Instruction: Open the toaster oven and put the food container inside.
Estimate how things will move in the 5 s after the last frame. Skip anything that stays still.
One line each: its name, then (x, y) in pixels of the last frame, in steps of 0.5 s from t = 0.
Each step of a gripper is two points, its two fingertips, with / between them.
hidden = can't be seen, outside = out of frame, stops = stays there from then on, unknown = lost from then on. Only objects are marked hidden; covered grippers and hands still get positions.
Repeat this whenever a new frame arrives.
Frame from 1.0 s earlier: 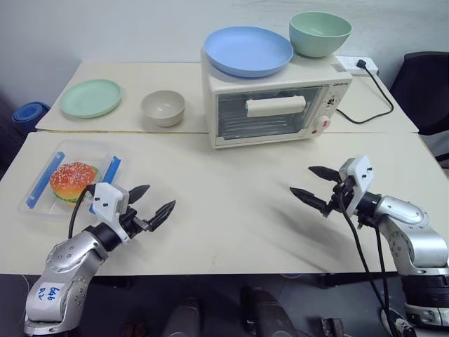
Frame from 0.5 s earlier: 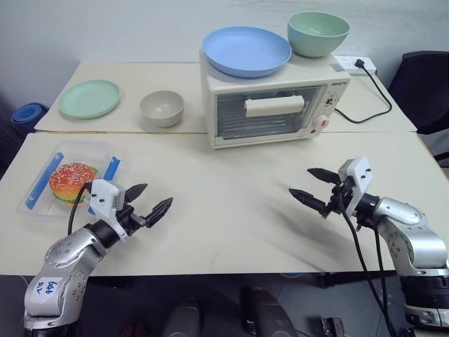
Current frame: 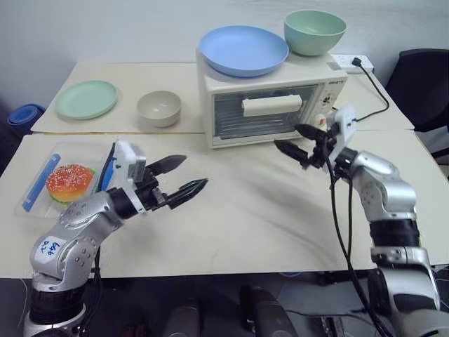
glass toaster oven door: (265, 112) (263, 111) (264, 119) (263, 131) (269, 143) (264, 164) stops
clear food container with blue clips: (67, 182) (58, 185) (56, 186) (57, 186) (63, 183) (61, 186) (59, 185) (59, 185) (58, 186) (54, 188) (46, 191)
toy hamburger: (71, 185) (61, 187) (60, 189) (60, 189) (66, 185) (65, 188) (62, 187) (62, 187) (61, 188) (56, 190) (41, 192)
left gripper: (187, 157)/(208, 179) (193, 141)/(214, 165) (195, 119)/(209, 134) (214, 111)/(217, 115) (228, 137)/(230, 140) (224, 172)/(226, 174) (175, 175)/(189, 179) (92, 215)/(119, 212) (39, 220)/(44, 226) (40, 221)/(44, 225) (29, 221)/(31, 224)
right gripper: (295, 126)/(274, 141) (294, 106)/(272, 123) (290, 117)/(269, 136) (297, 138)/(277, 158) (315, 167)/(298, 188) (314, 164)/(303, 193) (288, 152)/(282, 186) (264, 152)/(264, 186) (256, 156)/(256, 189) (260, 160)/(257, 191) (260, 159)/(257, 190)

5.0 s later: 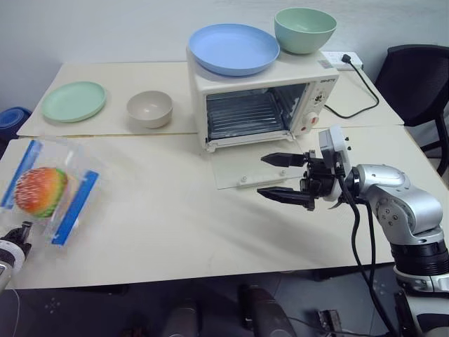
clear food container with blue clips: (46, 191) (127, 160) (230, 159) (255, 162) (256, 162) (257, 162) (256, 145) (256, 123) (248, 113) (251, 115) (250, 117)
toy hamburger: (41, 192) (112, 162) (212, 154) (242, 154) (243, 154) (244, 154) (243, 138) (243, 118) (233, 108) (237, 110) (236, 111)
left gripper: (29, 221)/(31, 224) (84, 166)/(86, 169) (188, 143)/(189, 147) (224, 139)/(225, 142) (214, 157)/(215, 160) (204, 176)/(206, 178) (220, 163)/(221, 166) (232, 141)/(233, 143) (210, 132)/(212, 135) (144, 143)/(152, 164) (140, 142)/(149, 172)
right gripper: (260, 159)/(257, 190) (281, 160)/(274, 188) (308, 162)/(296, 188) (324, 165)/(307, 188) (302, 189)/(293, 201) (280, 212)/(279, 215) (271, 184)/(270, 187) (264, 148)/(264, 151) (263, 136)/(262, 138) (292, 173)/(290, 175) (293, 178)/(293, 180)

